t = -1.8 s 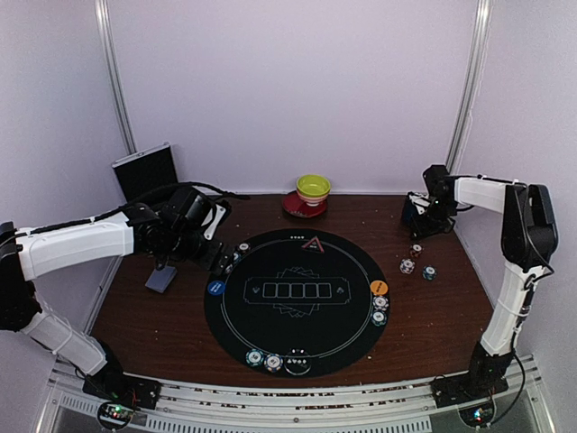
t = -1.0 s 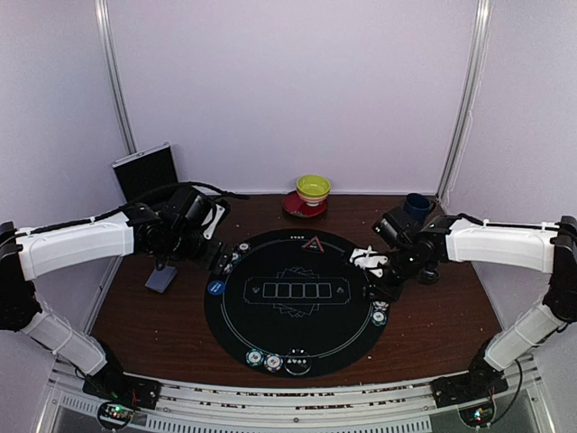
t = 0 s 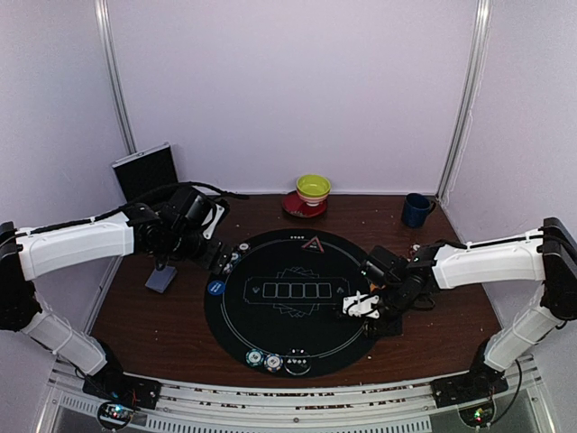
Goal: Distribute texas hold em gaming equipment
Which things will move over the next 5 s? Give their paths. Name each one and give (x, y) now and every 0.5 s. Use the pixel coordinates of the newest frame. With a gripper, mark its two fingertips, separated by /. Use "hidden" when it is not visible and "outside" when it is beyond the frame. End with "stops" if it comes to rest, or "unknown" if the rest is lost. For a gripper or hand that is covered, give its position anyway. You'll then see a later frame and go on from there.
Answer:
robot's right gripper: (369, 337)/(369, 323) (370, 340)/(370, 325) (370, 343)/(370, 324) (368, 334)/(368, 310) (390, 270)/(405, 250) (416, 233)/(437, 225) (414, 242)/(434, 236) (411, 246)/(430, 240) (408, 250)/(426, 245) stops

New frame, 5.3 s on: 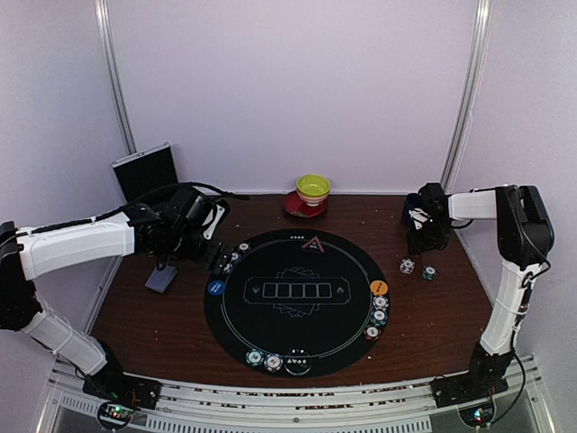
robot's left gripper: (198, 241)/(230, 258) (198, 241)/(230, 259) (198, 241)/(229, 259) (190, 240)/(222, 255) (163, 245)/(196, 256) (155, 248)/(189, 258) stops
robot's right gripper: (410, 250)/(423, 248) (411, 250)/(422, 248) (408, 243)/(419, 240) (357, 242)/(367, 234) (283, 289)/(289, 276) (248, 332)/(252, 317) (238, 342)/(241, 328) (237, 353)/(240, 338) (239, 355)/(242, 341) (236, 359)/(241, 335) (240, 331)/(248, 287)

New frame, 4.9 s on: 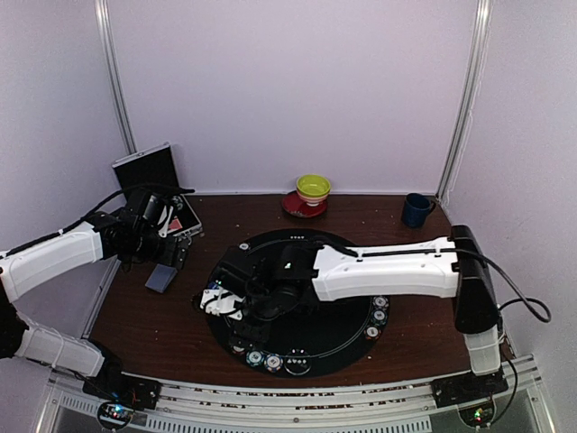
blue-backed deck of cards: (161, 278) (161, 278) (161, 278) (161, 278) (161, 278) (161, 278) (161, 278) (162, 278) (166, 278) (180, 273) (188, 270)
robot's left gripper: (153, 246)/(187, 254) (158, 250)/(190, 258) (168, 265)/(197, 277) (151, 269)/(179, 276) (148, 275)/(176, 282) (147, 276)/(175, 282) (149, 278)/(176, 285) (155, 276)/(174, 281) (157, 276)/(174, 281) (181, 267)/(197, 273) (179, 264)/(203, 276)
robot's right gripper: (235, 344)/(241, 308) (290, 279)/(306, 240) (307, 261)/(328, 226) (306, 246)/(329, 210) (307, 244)/(331, 208) stops

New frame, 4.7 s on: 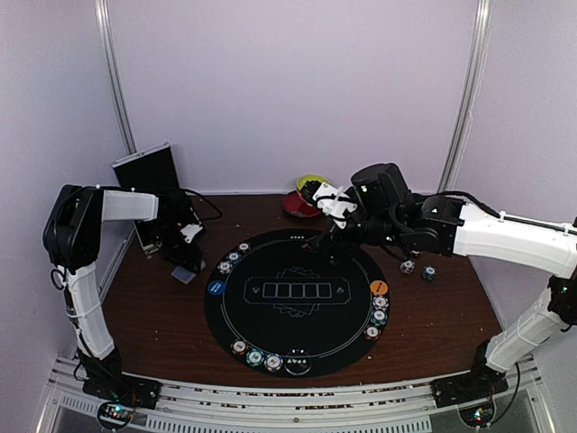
blue-backed deck of cards: (188, 271) (188, 270) (188, 270) (188, 270) (186, 270) (186, 265) (216, 256) (246, 253) (269, 260) (276, 263) (283, 266)
robot's left gripper: (183, 266)/(199, 273) (180, 264)/(203, 276) (184, 265)/(199, 275) (183, 264)/(197, 273) (181, 264)/(195, 272) (181, 256)/(195, 264) (197, 245)/(211, 254) (247, 245)/(260, 258) (266, 249)/(279, 263) (272, 251)/(285, 266) (280, 254)/(292, 270)
robot's right gripper: (309, 242)/(333, 207) (309, 242)/(334, 207) (309, 242)/(334, 206) (308, 249)/(332, 214) (307, 254)/(331, 221) (290, 248)/(314, 222) (292, 242)/(311, 237) (289, 238)/(302, 243) (286, 244)/(296, 254) (286, 247)/(295, 257) (286, 250)/(292, 258)

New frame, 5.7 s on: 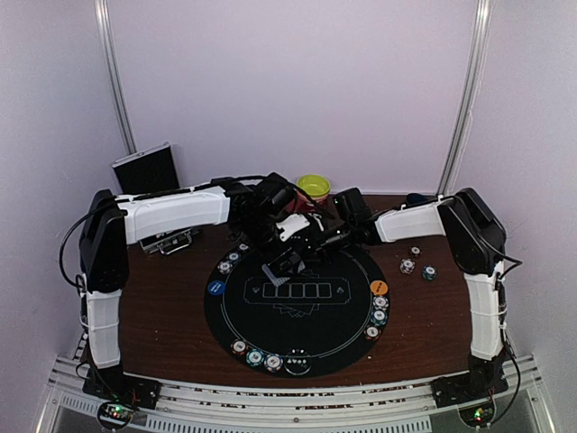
blue-backed deck of cards: (283, 270) (289, 265) (293, 261) (294, 259) (295, 258) (295, 257) (295, 256) (294, 257) (294, 260) stops
robot's left gripper: (277, 252)/(295, 275) (268, 260)/(286, 286) (282, 248)/(298, 277) (282, 256)/(297, 285) (284, 253)/(298, 281) (286, 252)/(298, 276) (287, 252)/(299, 275) (288, 255)/(298, 276) (288, 259)/(298, 278) (286, 261)/(296, 279) (278, 262)/(290, 279)
robot's right gripper: (287, 257)/(288, 259) (291, 252)/(292, 254) (293, 253)/(294, 255) (295, 250)/(296, 252) (297, 250)/(298, 252) (297, 249)/(298, 252) (296, 249)/(297, 251) (295, 250)/(295, 253) (295, 254)/(296, 257) (291, 249)/(295, 258) (291, 255)/(298, 265)

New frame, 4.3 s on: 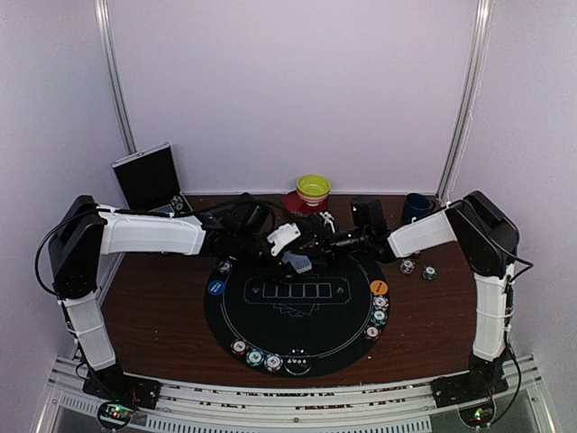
robot's left gripper: (288, 260)/(298, 279) (279, 262)/(291, 279) (278, 263)/(290, 280) (278, 264)/(290, 281) stops
robot's right gripper: (293, 251)/(295, 259) (291, 253)/(297, 262) (287, 260)/(294, 269) (286, 262)/(292, 268) (295, 261)/(299, 265) (290, 259)/(296, 265) (289, 262)/(293, 266) (294, 261)/(298, 264) (290, 261)/(297, 266) (285, 264)/(291, 269) (285, 269)/(289, 273)

